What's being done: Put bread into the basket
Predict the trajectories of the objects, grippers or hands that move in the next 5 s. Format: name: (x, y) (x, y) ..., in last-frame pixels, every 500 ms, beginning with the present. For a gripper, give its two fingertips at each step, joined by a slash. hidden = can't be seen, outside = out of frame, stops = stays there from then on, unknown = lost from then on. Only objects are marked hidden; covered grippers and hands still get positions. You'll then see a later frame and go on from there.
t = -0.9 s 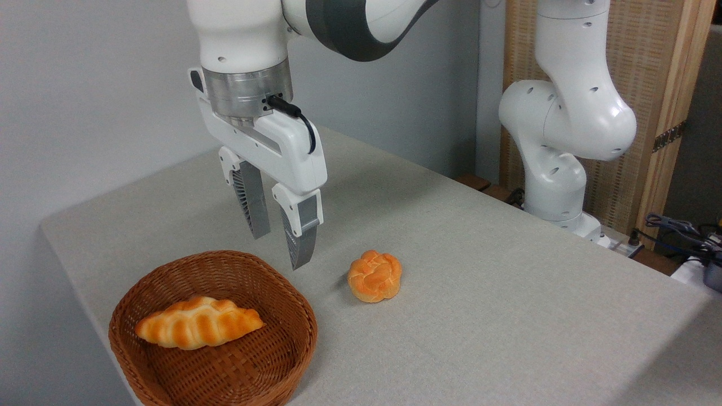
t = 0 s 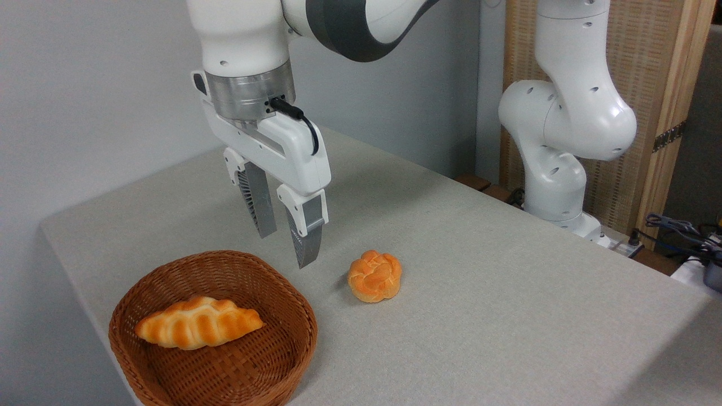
round knotted bread roll: (375, 276) (375, 276) (375, 276) (375, 276) (375, 276) (375, 276) (375, 277) (341, 266) (293, 268) (254, 303) (264, 355)
robot gripper: (307, 265)/(267, 235) (336, 268)/(301, 237) (368, 275)/(341, 245) (387, 283)/(363, 254) (389, 291)/(367, 262) (389, 291)/(367, 262) (384, 282)/(371, 267) (351, 271)/(337, 256) (307, 273)/(292, 257) (267, 298)/(252, 275) (274, 300)/(250, 264)

